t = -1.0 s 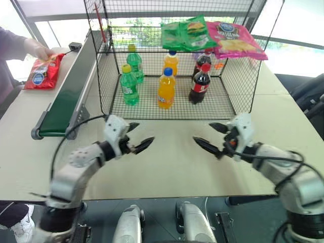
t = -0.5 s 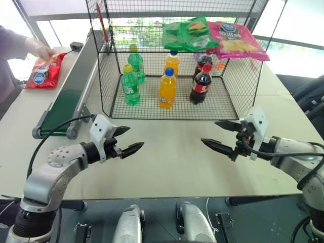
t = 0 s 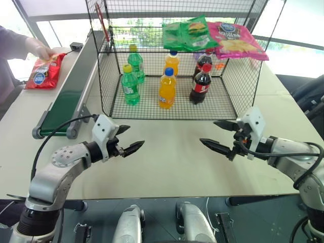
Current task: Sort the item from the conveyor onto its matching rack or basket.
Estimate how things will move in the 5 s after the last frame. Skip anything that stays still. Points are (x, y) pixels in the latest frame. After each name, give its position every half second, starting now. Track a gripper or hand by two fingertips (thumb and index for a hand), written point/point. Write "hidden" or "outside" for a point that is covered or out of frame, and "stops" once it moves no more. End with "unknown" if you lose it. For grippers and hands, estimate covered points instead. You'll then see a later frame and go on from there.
red chip bag: (45, 71) (37, 55) (78, 19) (91, 36) (85, 46) (77, 59) (68, 72) (63, 90) (64, 93) (46, 52) (95, 37)
left gripper: (131, 126)/(145, 141) (131, 126)/(145, 141) (131, 127)/(145, 141) (131, 126)/(145, 140) (125, 123)/(139, 139) (109, 117)/(122, 137) (39, 101)/(43, 123) (52, 94)/(54, 112) (56, 101)/(56, 105) (43, 68)/(44, 72) (85, 60)/(87, 63)
right gripper: (213, 123)/(199, 139) (212, 122)/(198, 139) (212, 122)/(198, 139) (213, 121)/(198, 137) (215, 120)/(201, 136) (221, 117)/(208, 135) (190, 109)/(179, 129) (192, 107)/(180, 127) (197, 107)/(184, 127) (212, 96)/(198, 114) (214, 88)/(200, 105)
human hand: (48, 59)/(56, 54) (40, 45)/(49, 41) (74, 17)/(81, 12) (71, 36)/(77, 33) (36, 55)/(42, 52) outside outside outside outside outside outside

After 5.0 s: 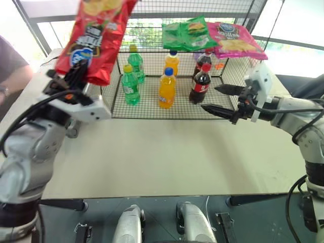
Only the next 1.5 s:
red chip bag: (95, 37) (132, 22) (136, 27) (140, 29)
left gripper: (85, 60)/(87, 63) (123, 37)/(125, 40) (127, 29)/(133, 41) (127, 27)/(141, 59)
right gripper: (214, 88)/(200, 105) (228, 89)/(212, 106) (248, 78)/(229, 97) (247, 82)/(227, 99)

